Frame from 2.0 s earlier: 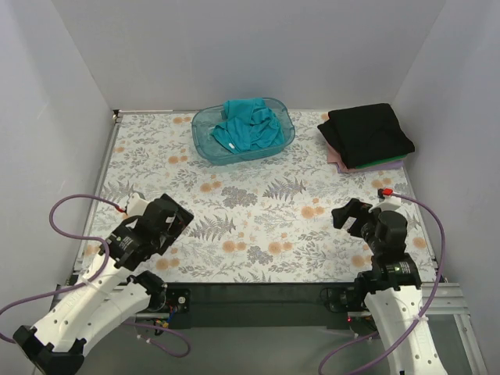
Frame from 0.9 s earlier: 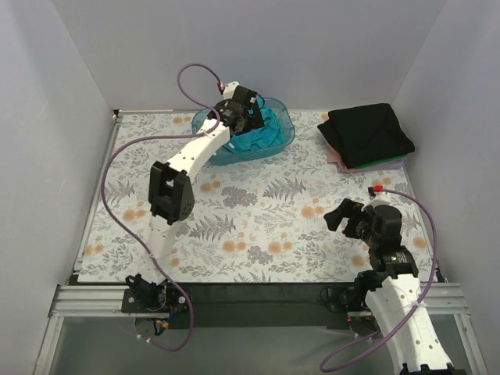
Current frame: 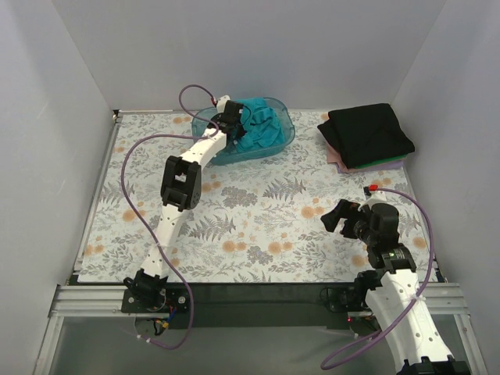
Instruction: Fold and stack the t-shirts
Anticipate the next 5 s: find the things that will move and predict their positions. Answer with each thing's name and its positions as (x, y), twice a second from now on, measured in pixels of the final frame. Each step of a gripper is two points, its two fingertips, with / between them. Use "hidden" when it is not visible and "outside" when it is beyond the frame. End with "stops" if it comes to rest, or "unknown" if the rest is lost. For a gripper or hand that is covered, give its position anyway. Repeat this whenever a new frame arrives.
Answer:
teal t-shirt: (251, 127) (256, 123) (258, 101) (268, 202) (271, 228) (271, 228) (271, 228) (271, 223) (257, 181) (264, 171) (274, 144)
robot's left gripper: (237, 134)/(239, 133) (243, 108)/(245, 108) (262, 81)/(264, 81) (236, 186)/(258, 178) (201, 240)/(224, 224) (227, 250)/(243, 239) (239, 251)/(245, 248) (248, 242)/(249, 242) (258, 154)/(259, 154) (220, 89)/(221, 88) (255, 65)/(257, 64)
robot's right gripper: (322, 217)/(344, 221) (322, 217)/(344, 221) (323, 216)/(345, 220) (328, 215)/(352, 218) (310, 237)/(332, 237) (295, 267)/(317, 264) (297, 264)/(308, 263) (302, 263)/(302, 263) (296, 176)/(296, 176) (333, 114)/(333, 114) (328, 68)/(328, 68)

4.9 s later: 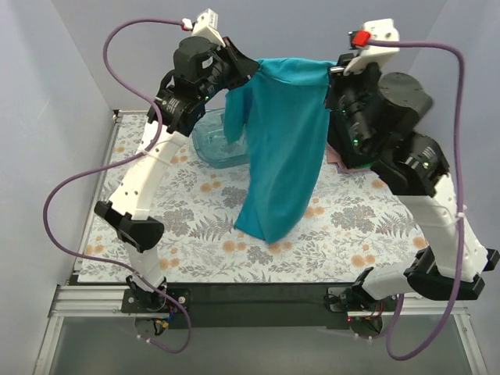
teal t-shirt: (281, 142) (252, 151) (257, 188) (257, 206) (256, 207) (256, 200) (247, 198) (238, 199) (238, 199) (238, 199) (253, 198)
robot's left gripper: (256, 63)/(258, 63) (199, 132)/(200, 131) (151, 217)/(165, 194) (200, 226)/(218, 209) (210, 226)/(229, 210) (198, 200)/(213, 181) (183, 185)/(198, 167) (162, 207)/(177, 186) (152, 222)/(165, 197) (152, 229)/(165, 204) (161, 238)/(176, 214)
robot's right gripper: (331, 65)/(331, 65) (263, 172)/(263, 172) (207, 281)/(225, 262) (265, 200)/(288, 197) (284, 199)/(306, 197) (306, 240)/(330, 244) (306, 208)/(330, 213) (289, 203)/(306, 202) (289, 209)/(298, 208) (292, 208)/(293, 208) (326, 200)/(326, 200)

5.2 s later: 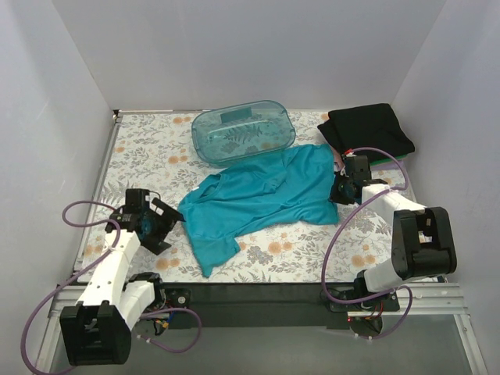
teal t-shirt: (262, 197) (262, 197) (262, 196) (265, 191) (260, 177) (251, 198) (244, 235) (244, 232) (244, 233) (244, 238) (244, 244)
clear blue plastic bin: (244, 133) (244, 133) (244, 133) (244, 133) (244, 133) (244, 133) (244, 133) (253, 129) stops
robot's left gripper: (170, 244)/(185, 221) (192, 273)/(209, 254) (202, 276)/(210, 267) (212, 222)/(213, 221) (163, 132)/(164, 131) (83, 109)/(83, 108) (193, 147)/(194, 147) (209, 156)/(210, 155) (202, 164)/(203, 163) (195, 197)/(196, 196) (190, 215)/(191, 214)
robot's right gripper: (330, 199)/(330, 199) (328, 201)/(328, 201) (328, 201)/(328, 201) (334, 188)/(334, 188) (414, 125)/(414, 125) (425, 130)/(425, 130) (340, 186)/(340, 186) (330, 169)/(330, 169) (330, 168)/(330, 168) (333, 192)/(333, 192) (336, 205)/(336, 205)

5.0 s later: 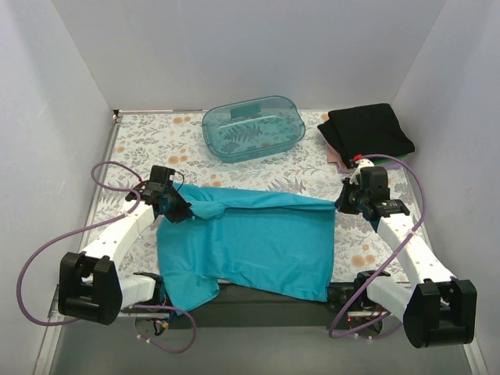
teal t-shirt: (244, 244) (244, 244) (244, 245) (244, 245) (245, 233) (245, 219) (243, 213) (243, 213) (243, 212) (242, 208) (243, 202)
robot's left gripper: (191, 215)/(192, 214) (190, 213)/(191, 212) (174, 236)/(193, 220) (185, 208)/(204, 190) (193, 209)/(211, 193) (191, 187)/(209, 172) (180, 186)/(199, 168) (173, 247)/(191, 226) (179, 206)/(198, 185) (188, 185)/(205, 167) (189, 178)/(205, 159)
robot's right gripper: (336, 203)/(336, 203) (337, 204)/(337, 204) (329, 229)/(343, 231) (312, 210)/(334, 213) (304, 204)/(325, 208) (305, 179)/(327, 182) (311, 192)/(333, 193) (309, 230)/(332, 232) (307, 205)/(331, 207) (301, 187)/(323, 188) (299, 169)/(320, 170)

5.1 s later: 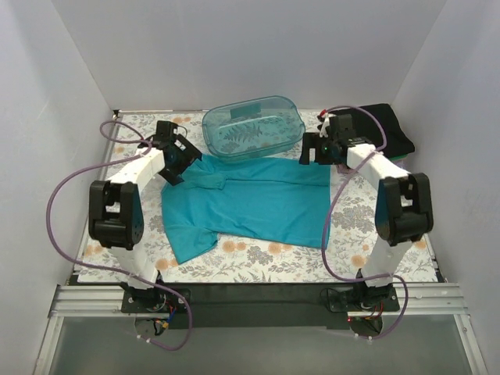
teal t-shirt: (243, 202) (243, 202) (243, 202) (243, 202) (243, 201) (244, 200) (244, 199) (244, 197) (245, 192) (245, 186) (245, 184)
robot's left gripper: (182, 180)/(199, 160) (169, 240)/(185, 215) (176, 271)/(189, 245) (183, 257)/(184, 255) (185, 251)/(185, 250) (186, 246)/(187, 245) (185, 242)/(186, 241) (189, 223)/(190, 222) (193, 192)/(194, 190) (190, 176)/(191, 174) (187, 167)/(188, 166)
robot's right gripper: (300, 162)/(322, 162) (311, 200)/(334, 201) (315, 208)/(338, 211) (317, 209)/(341, 212) (304, 232)/(329, 233) (314, 247)/(329, 250) (318, 242)/(319, 242) (314, 228)/(314, 228) (319, 204)/(319, 204) (318, 198)/(318, 198) (319, 193)/(319, 193)

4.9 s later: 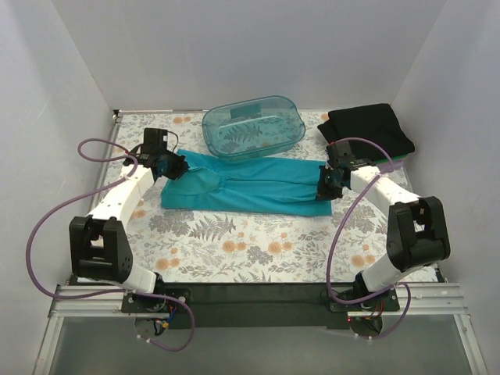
teal t-shirt: (245, 184) (245, 184) (245, 184) (245, 184) (240, 190) (218, 210) (216, 212) (216, 212) (216, 212) (215, 210) (219, 211)
robot's left gripper: (186, 168)/(187, 167) (187, 167)/(189, 164) (181, 175)/(195, 152) (185, 202)/(199, 181) (177, 194)/(188, 171) (158, 175)/(169, 153) (169, 184)/(184, 160) (219, 269)/(247, 263) (218, 288)/(241, 290) (226, 290)/(228, 290) (243, 294)/(244, 294)
robot's right gripper: (317, 199)/(317, 199) (320, 190)/(320, 190) (308, 176)/(331, 180) (292, 178)/(314, 177) (272, 218)/(293, 212) (239, 271)/(261, 262) (250, 252)/(274, 245) (281, 244)/(305, 244) (280, 257)/(297, 255) (282, 256)/(285, 256) (297, 249)/(297, 249)

